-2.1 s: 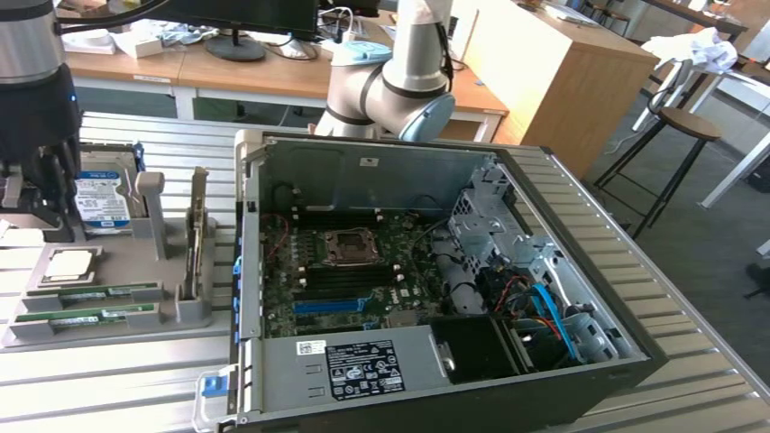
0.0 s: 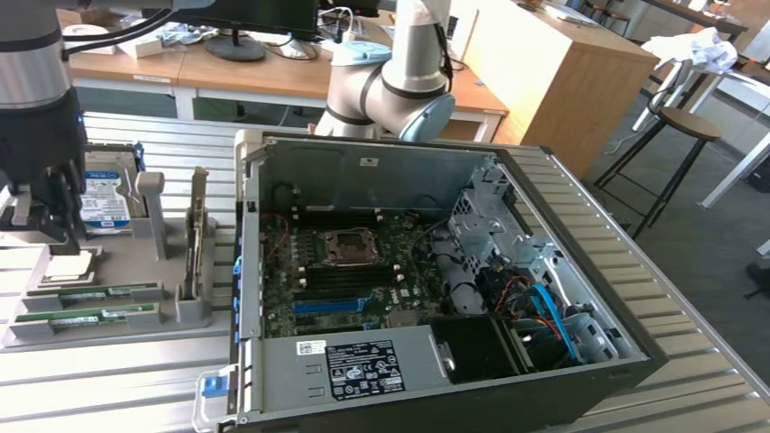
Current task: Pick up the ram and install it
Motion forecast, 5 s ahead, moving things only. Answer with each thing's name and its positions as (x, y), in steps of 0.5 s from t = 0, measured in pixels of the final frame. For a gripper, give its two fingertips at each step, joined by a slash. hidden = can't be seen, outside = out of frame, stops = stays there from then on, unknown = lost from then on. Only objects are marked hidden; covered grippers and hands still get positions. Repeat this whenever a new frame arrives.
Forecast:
gripper: (73, 238)/(68, 253) (75, 242)/(69, 256) (76, 246)/(71, 260) (78, 250)/(73, 264) (79, 253)/(74, 267) (81, 257)/(76, 271) (82, 260)/(77, 274) (83, 263)/(78, 277) (84, 264)/(79, 278) (83, 266)/(78, 281) (81, 270)/(76, 285)

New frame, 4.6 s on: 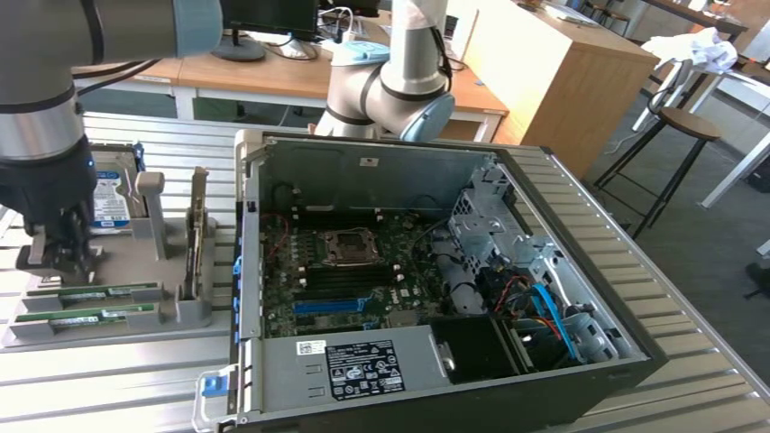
gripper: (82, 267)/(77, 282) (81, 270)/(76, 285) (80, 273)/(75, 288) (79, 274)/(74, 289) (80, 275)/(74, 290) (81, 278)/(76, 293) (82, 281)/(77, 296) (84, 284)/(79, 299) (85, 288)/(80, 302) (86, 291)/(82, 306) (88, 294)/(83, 309)

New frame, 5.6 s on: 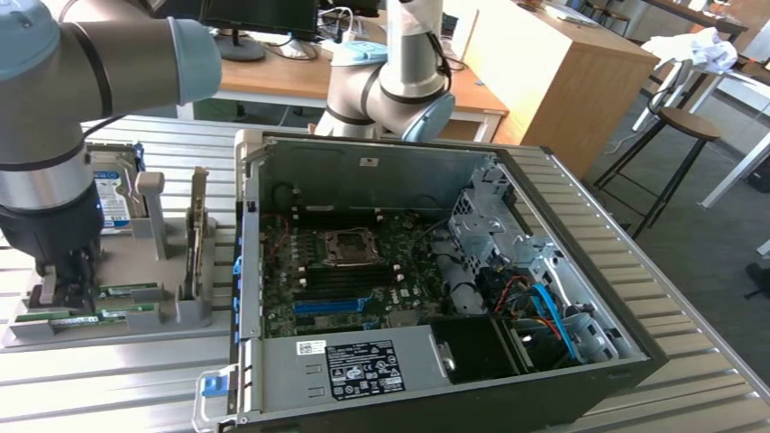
gripper: (89, 297)/(85, 312) (90, 299)/(86, 314) (90, 301)/(86, 315) (91, 301)/(87, 315) (96, 301)/(92, 315) (103, 300)/(99, 315) (108, 300)/(104, 314) stops

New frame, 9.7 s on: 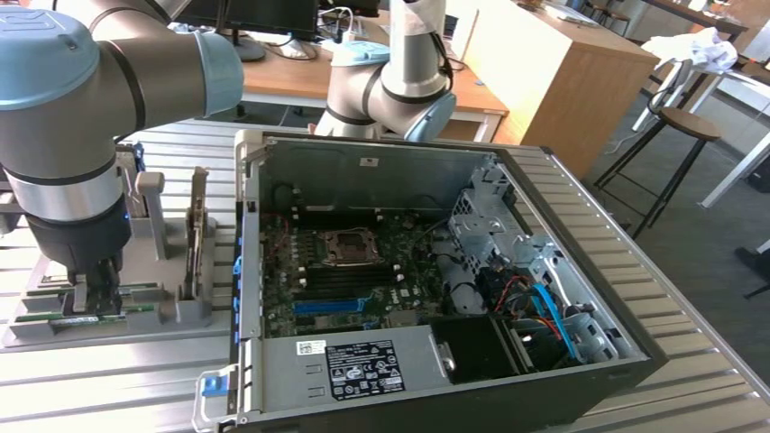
green RAM stick: (87, 318) (87, 318) (86, 317) (85, 316) (83, 311) (80, 306) (78, 301) (75, 296) (73, 290) (70, 283) (68, 277)
gripper: (110, 310)/(110, 311) (110, 310)/(110, 311) (110, 310)/(110, 311) (110, 308)/(109, 309) (108, 304)/(108, 305) (106, 299)/(106, 300) (104, 294)/(104, 295) (102, 288)/(102, 289) (100, 282)/(100, 283) (98, 276)/(98, 277) (96, 269)/(95, 270)

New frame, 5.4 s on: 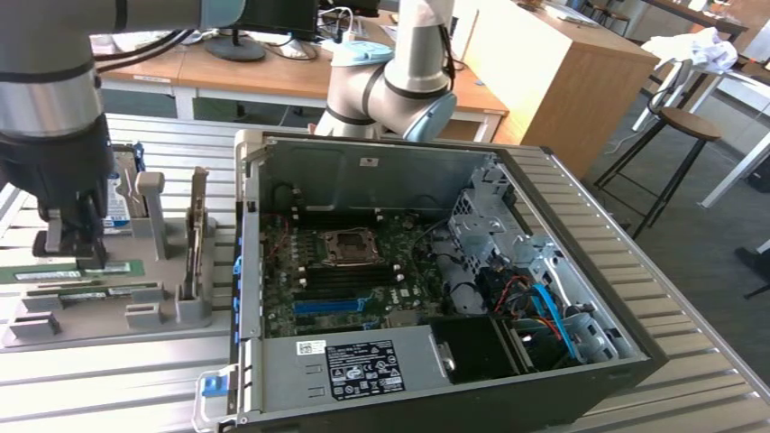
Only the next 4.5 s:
green RAM stick: (66, 272) (63, 265) (61, 258) (58, 251) (55, 241) (52, 231) (49, 221) (46, 211) (43, 200) (41, 191)
gripper: (94, 264)/(93, 265) (91, 257)/(91, 258) (89, 252)/(89, 253) (86, 245)/(86, 246) (82, 235)/(82, 236) (78, 224)/(78, 225) (75, 213)/(74, 214) (70, 202)/(70, 203) (66, 191)/(66, 192) (62, 180)/(62, 181)

